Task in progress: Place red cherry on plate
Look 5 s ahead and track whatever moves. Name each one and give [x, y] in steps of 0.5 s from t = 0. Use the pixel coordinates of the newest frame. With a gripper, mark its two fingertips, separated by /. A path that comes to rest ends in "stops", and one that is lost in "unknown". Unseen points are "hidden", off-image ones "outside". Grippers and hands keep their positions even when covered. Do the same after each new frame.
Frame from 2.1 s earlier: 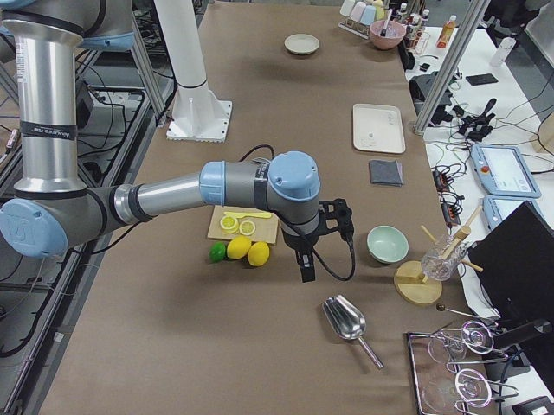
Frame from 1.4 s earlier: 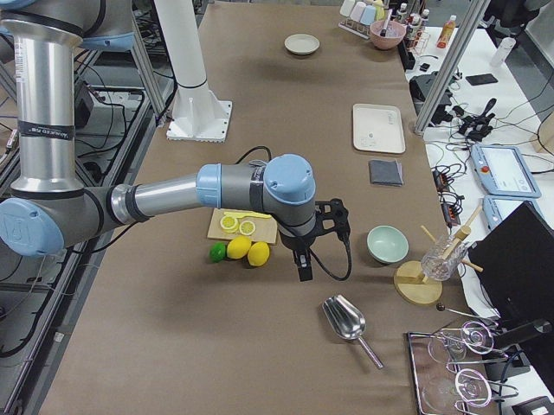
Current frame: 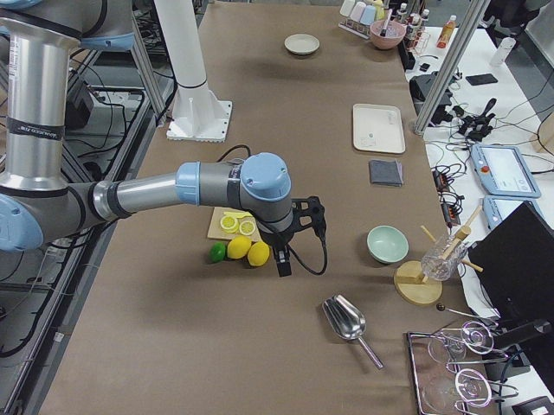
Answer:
robot's left gripper: outside/[305, 0] [305, 8]/[302, 10] [301, 15]/[298, 16] [301, 20]/[298, 21] [300, 24]/[297, 25] [301, 26]/[298, 28] [303, 29]/[300, 31] [306, 31]/[302, 34] [306, 35]/[303, 38] [304, 39]/[303, 40] [303, 40]/[303, 40]

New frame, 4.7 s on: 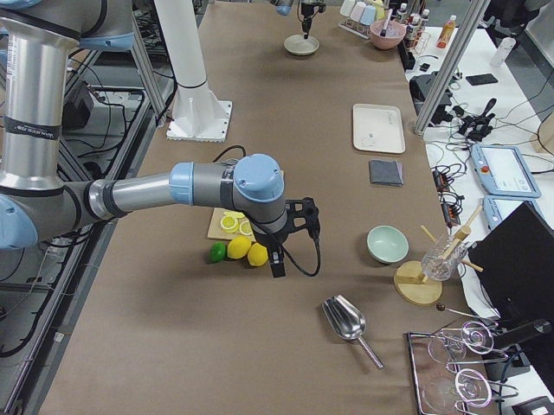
round cream plate: [302, 44] [305, 43] [307, 43] [306, 71] [304, 95] [301, 108] [300, 113] [299, 117] stops
robot's left gripper: [303, 40]/[303, 40] [304, 40]/[304, 40] [310, 39]/[310, 39] [309, 63]/[309, 63] [303, 88]/[303, 88] [299, 101]/[299, 101] [298, 105]/[298, 106] [298, 107]/[298, 107] [297, 98]/[298, 102] [302, 66]/[302, 70] [307, 37]/[306, 40]

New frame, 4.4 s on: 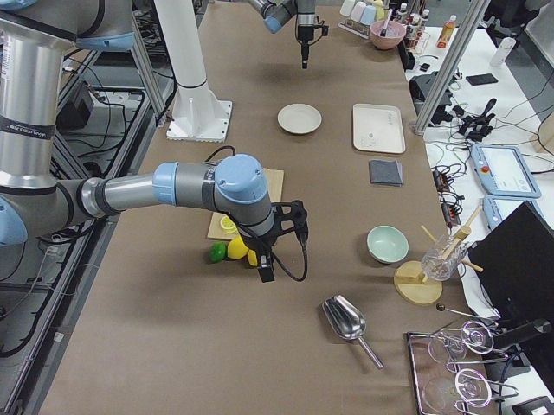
robot's left gripper: [301, 70]/[302, 73] [307, 40]/[306, 43] [307, 14]/[304, 16] [300, 5]/[298, 6] [296, 2]/[294, 3] stops
robot's right gripper: [267, 243]/[271, 276] [267, 240]/[271, 273] [267, 239]/[272, 271] [279, 219]/[283, 249] [294, 187]/[298, 213] [292, 167]/[297, 191] [282, 147]/[284, 169] [270, 141]/[271, 159] [259, 142]/[259, 159] [253, 149]/[252, 165] [253, 161]/[252, 175]

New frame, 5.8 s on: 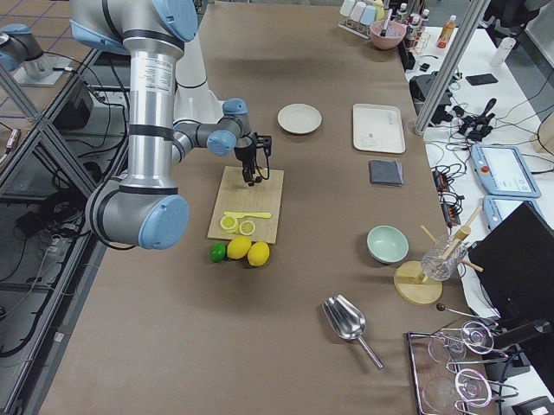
pair of dark red cherries: [254, 179] [254, 180] [252, 180] [256, 168] [264, 151] [283, 119] [300, 91] [302, 80] [301, 85] [298, 105] [297, 115]
robot's right gripper: [253, 174]/[252, 187] [251, 178]/[250, 185] [249, 179]/[249, 182] [251, 170]/[251, 173] [261, 142]/[260, 145] [275, 112]/[275, 115] [297, 86]/[297, 89] [300, 73]/[300, 75] [297, 91]/[296, 93] [294, 110]/[293, 112] [293, 119]/[293, 120]

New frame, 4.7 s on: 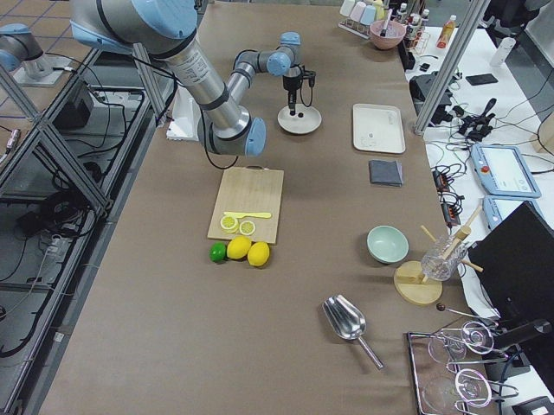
robot's right gripper: [293, 115]/[293, 117] [293, 120]/[293, 122] [294, 114]/[293, 120] [294, 95]/[293, 107] [298, 113]/[300, 127] [301, 154]/[309, 170] [292, 189]/[301, 210] [290, 195]/[298, 219] [287, 197]/[294, 222] [287, 201]/[295, 226] [290, 224]/[300, 250]

